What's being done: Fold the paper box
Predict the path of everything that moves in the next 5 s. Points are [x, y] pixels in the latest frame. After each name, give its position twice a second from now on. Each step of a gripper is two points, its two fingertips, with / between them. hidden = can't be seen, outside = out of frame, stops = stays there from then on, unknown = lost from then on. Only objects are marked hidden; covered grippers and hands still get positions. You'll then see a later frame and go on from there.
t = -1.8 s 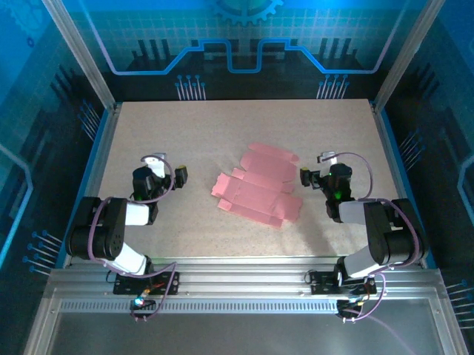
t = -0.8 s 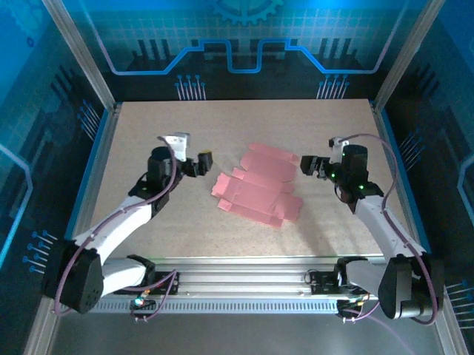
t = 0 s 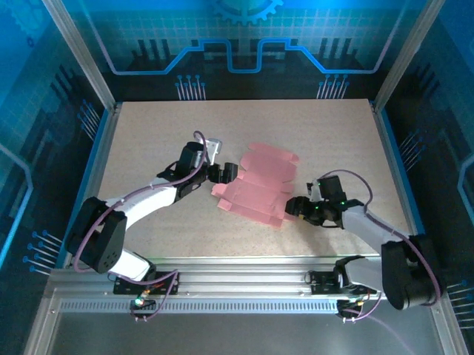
pink paper box: [260, 185] [257, 183] [250, 162] [239, 158] [235, 156] [240, 156] [234, 158] [227, 160] [223, 164] [220, 164] [219, 165]
robot's left gripper: [212, 162]/[235, 168] [212, 162]/[234, 167] [210, 159]/[233, 166] [222, 142]/[242, 156] [223, 119]/[240, 131] [199, 138]/[219, 141] [216, 112]/[229, 131] [244, 123]/[244, 144] [251, 132]/[250, 141] [246, 126]/[246, 139] [247, 134]/[247, 134]
robot's right gripper: [286, 210]/[298, 215] [290, 210]/[292, 211] [288, 172]/[288, 172] [271, 158]/[271, 157] [268, 137]/[268, 136] [272, 134]/[272, 134] [267, 136]/[267, 136] [261, 135]/[261, 134] [259, 139]/[259, 138] stops

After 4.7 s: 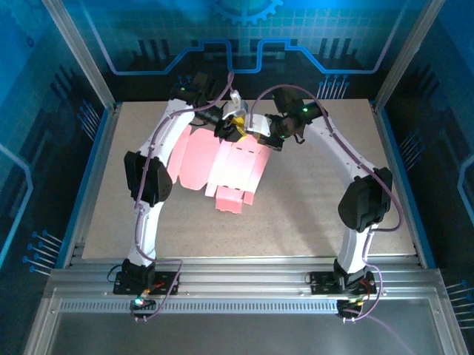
pink paper box: [218, 164] [220, 165] [231, 148] [240, 136] [238, 141] [237, 143] [246, 142] [261, 168] [264, 173] stops
robot's left gripper: [246, 127]/[246, 137] [247, 134]/[247, 134] [239, 130]/[239, 130] [237, 103]/[237, 103] [237, 104]/[237, 104] [235, 104]/[235, 104] [221, 86]/[230, 102] [224, 107]/[239, 123] [247, 139]/[255, 150] [251, 145]/[259, 152] [252, 153]/[257, 157]
robot's right gripper: [259, 140]/[259, 140] [259, 141]/[260, 137] [266, 153]/[280, 135] [267, 152]/[282, 141] [267, 144]/[277, 131] [268, 137]/[268, 137] [275, 136]/[275, 136] [289, 155]/[289, 155] stops

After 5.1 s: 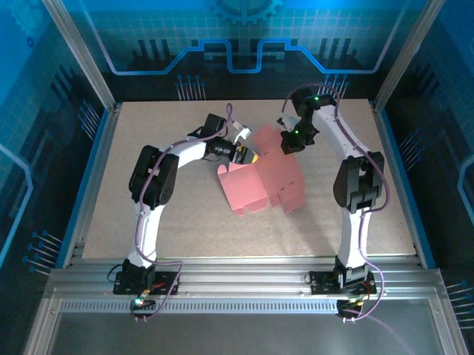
robot's left gripper: [251, 156]/[256, 159] [262, 162]/[266, 167] [260, 163]/[264, 167] [262, 164]/[268, 167] [249, 150]/[260, 155] [246, 149]/[256, 153] [257, 162]/[267, 165] [250, 161]/[262, 165] [232, 136]/[245, 145] [244, 132]/[249, 138] [243, 135]/[249, 143]
robot's right gripper: [285, 154]/[286, 154] [284, 156]/[284, 156] [283, 154]/[283, 154] [281, 154]/[282, 154] [283, 145]/[283, 145] [280, 147]/[280, 147] [280, 145]/[281, 144] [280, 147]/[281, 147] [279, 152]/[279, 152] [274, 151]/[274, 151] [270, 147]/[271, 147]

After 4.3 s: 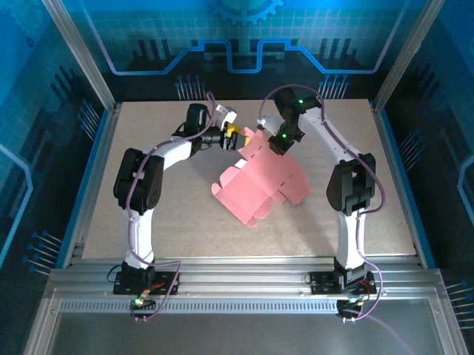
robot's left gripper: [241, 131]/[249, 139] [245, 137]/[248, 141] [235, 130]/[244, 144] [246, 122]/[249, 138] [253, 132]/[255, 144] [259, 140]/[260, 151] [264, 143]/[266, 152] [261, 137]/[265, 150] [231, 117]/[240, 134] [220, 125]/[231, 138] [211, 126]/[224, 135]

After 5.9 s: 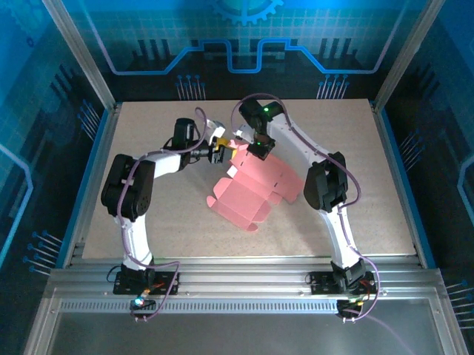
pink paper box: [254, 186] [258, 182] [262, 178] [264, 177] [267, 177] [270, 176] [270, 176] [271, 178] [272, 180] stops
robot's left gripper: [230, 144]/[236, 151] [235, 147]/[236, 147] [236, 144]/[236, 144] [234, 142]/[239, 153] [236, 144]/[236, 145] [238, 147]/[238, 147] [240, 148]/[240, 149] [240, 150]/[240, 150] [239, 152]/[239, 152] [238, 155]/[238, 155] [238, 159]/[238, 159]
robot's right gripper: [262, 154]/[262, 154] [264, 149]/[265, 148] [258, 153]/[263, 146] [264, 150]/[264, 150] [266, 148]/[266, 148] [266, 152]/[267, 148] [264, 159]/[268, 147] [273, 161]/[275, 155] [275, 160]/[275, 160] [272, 160]/[272, 159] [267, 157]/[267, 156]

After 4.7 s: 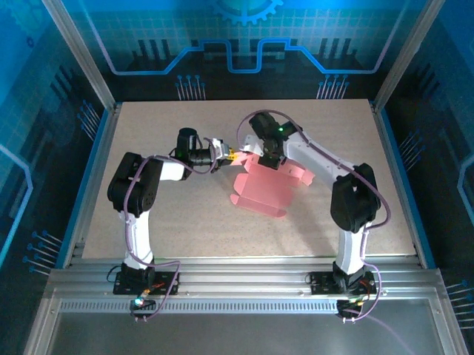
robot's left gripper: [237, 156]/[237, 157] [241, 160]/[241, 160] [243, 161]/[243, 161] [243, 161]/[243, 161] [243, 160]/[243, 161] [243, 158]/[243, 163] [241, 153]/[244, 169] [246, 156]/[249, 168] [249, 160]/[253, 174] [252, 160]/[254, 173] [249, 160]/[251, 169]
robot's right gripper: [270, 157]/[270, 157] [266, 159]/[267, 157] [265, 154]/[269, 146] [274, 135]/[281, 128] [270, 152]/[275, 145] [269, 156]/[273, 150] stops

